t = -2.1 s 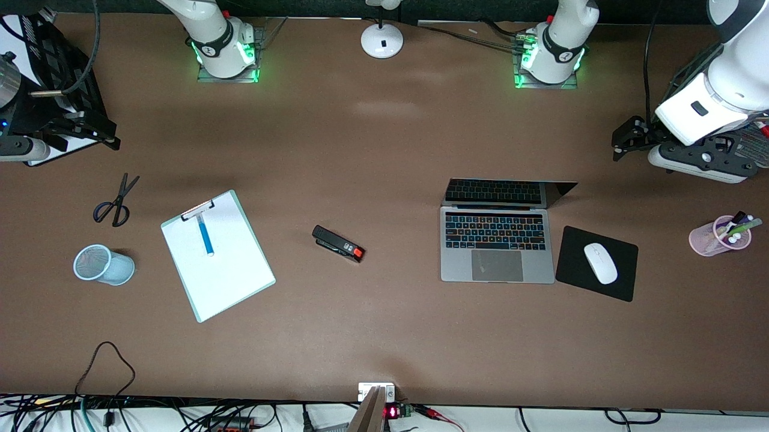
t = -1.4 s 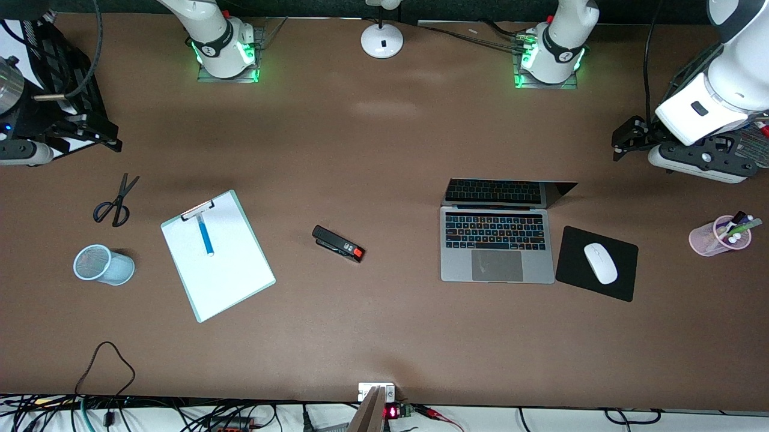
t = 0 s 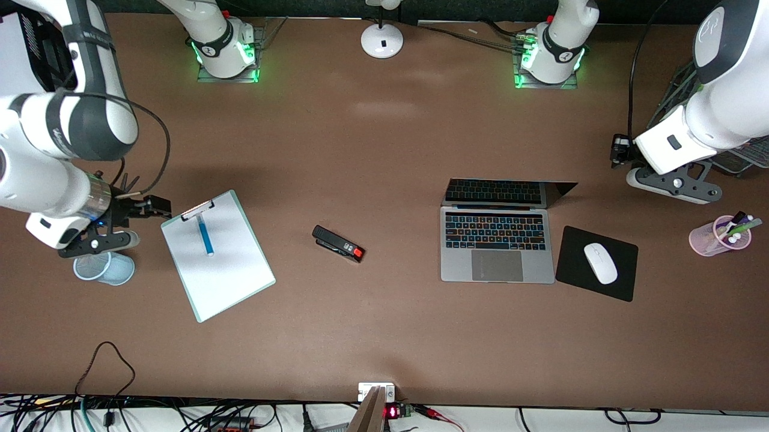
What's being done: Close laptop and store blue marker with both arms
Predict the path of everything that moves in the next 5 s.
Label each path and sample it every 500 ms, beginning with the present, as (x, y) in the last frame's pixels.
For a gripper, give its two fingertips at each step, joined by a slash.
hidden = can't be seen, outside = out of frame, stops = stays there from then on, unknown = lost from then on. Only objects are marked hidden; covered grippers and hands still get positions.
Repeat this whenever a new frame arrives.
blue marker: (205, 235) (205, 235) (205, 235) (205, 235) (205, 235) (205, 235) (205, 235) (205, 235) (195, 235) (169, 237) (127, 243)
robot's left gripper: (612, 165)/(630, 169) (616, 163)/(621, 164) (583, 158)/(588, 159) (519, 147)/(523, 147) (512, 158)/(513, 158) (507, 171)/(507, 171) (508, 187)/(509, 187) (508, 201)/(508, 201) (509, 221)/(509, 221) (500, 234)/(500, 234) (502, 252)/(502, 252)
robot's right gripper: (128, 221)/(167, 213) (151, 236)/(186, 224) (167, 243)/(198, 229) (182, 247)/(204, 236) (195, 249)/(213, 239) (199, 250)/(214, 241) (201, 250)/(213, 243) (204, 250)/(213, 244) (203, 254)/(208, 251) (181, 253)/(187, 250) (152, 251)/(158, 246)

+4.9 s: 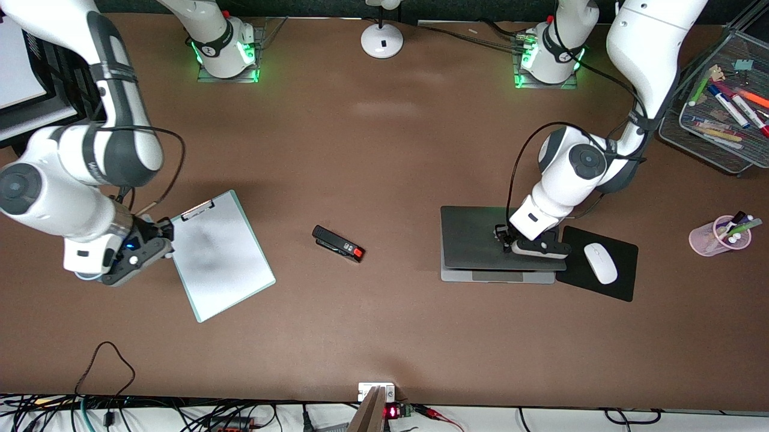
blue marker: (133, 241) (111, 247) (89, 248) (69, 249) (56, 250) (68, 254) (80, 257) (90, 261) (103, 269) stops
robot's left gripper: (504, 249)/(504, 249) (500, 260)/(500, 260) (502, 269)/(502, 269) (502, 270)/(502, 270) (503, 271)/(503, 271) (516, 263)/(516, 263) (530, 230)/(532, 230) (537, 203)/(544, 204) (536, 188)/(572, 194) (549, 173)/(593, 180) (574, 162)/(622, 171)
robot's right gripper: (161, 251)/(167, 247) (129, 251)/(134, 245) (97, 254)/(102, 247) (84, 251)/(88, 244) (75, 255)/(79, 248) (79, 259)/(83, 253) (91, 261)/(95, 255) (92, 263)/(101, 249) (69, 261)/(85, 227) (60, 247)/(78, 213) (56, 221)/(82, 192)

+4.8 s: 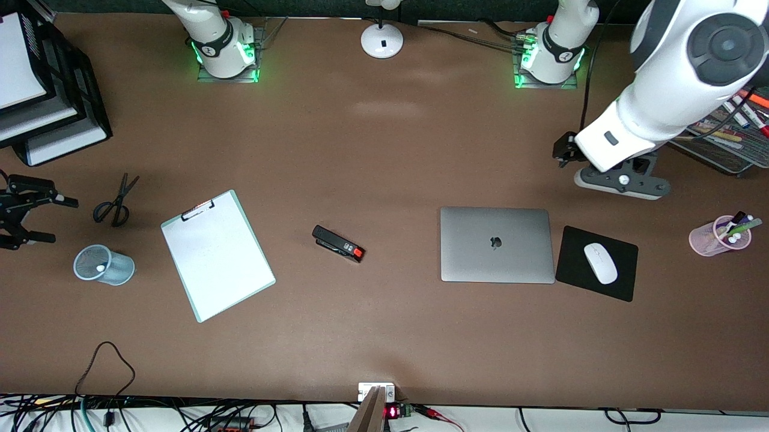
robot's left gripper: (561, 164)/(608, 172) (591, 162)/(640, 171) (625, 147)/(674, 153) (646, 148)/(693, 150) (643, 152)/(691, 155) (635, 158)/(684, 161) (632, 152)/(681, 156) stops
robot's right gripper: (56, 233)/(78, 201) (71, 210)/(103, 184) (103, 179)/(143, 164) (105, 152)/(150, 143) (96, 141)/(141, 138) (89, 145)/(135, 143) (81, 153)/(127, 152) (78, 149)/(124, 149) stops

